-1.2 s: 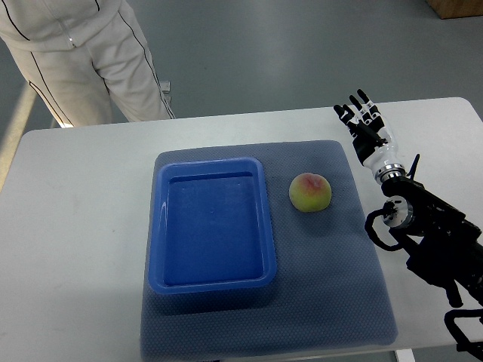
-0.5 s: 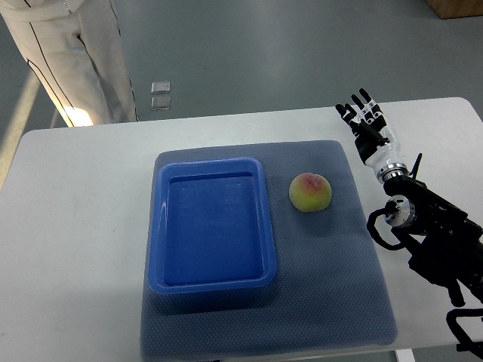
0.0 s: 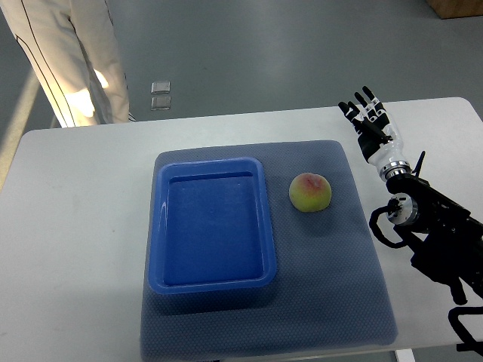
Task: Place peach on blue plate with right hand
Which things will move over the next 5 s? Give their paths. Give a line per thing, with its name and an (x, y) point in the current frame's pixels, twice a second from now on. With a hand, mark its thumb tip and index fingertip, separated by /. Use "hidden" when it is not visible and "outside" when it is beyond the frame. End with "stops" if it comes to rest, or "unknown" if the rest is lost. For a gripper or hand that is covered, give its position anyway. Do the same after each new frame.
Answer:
yellow-red peach: (310, 192) (310, 192) (310, 192) (310, 192) (310, 192) (310, 192) (311, 192) (312, 192) (306, 172) (250, 186) (233, 201)
right robot hand: (353, 119)/(365, 87) (349, 131)/(342, 94) (345, 143)/(319, 101) (341, 158)/(299, 115) (339, 183)/(290, 152) (334, 203)/(281, 180) (329, 211)/(280, 188) (329, 210)/(285, 188) (320, 191)/(279, 169) (267, 204)/(223, 184) (253, 199)/(211, 170)

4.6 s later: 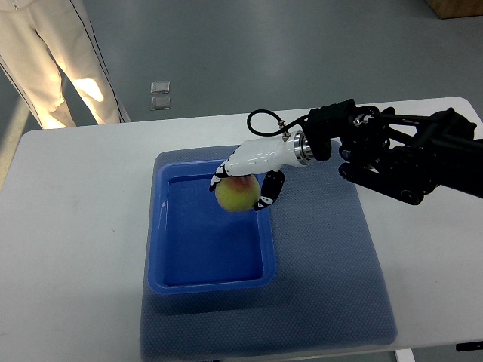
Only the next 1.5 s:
yellow-red peach: (237, 192) (232, 203) (227, 214) (223, 222)
right robot hand: (255, 210)/(211, 190) (253, 196)/(211, 165) (250, 183)/(212, 140) (248, 172)/(213, 120)

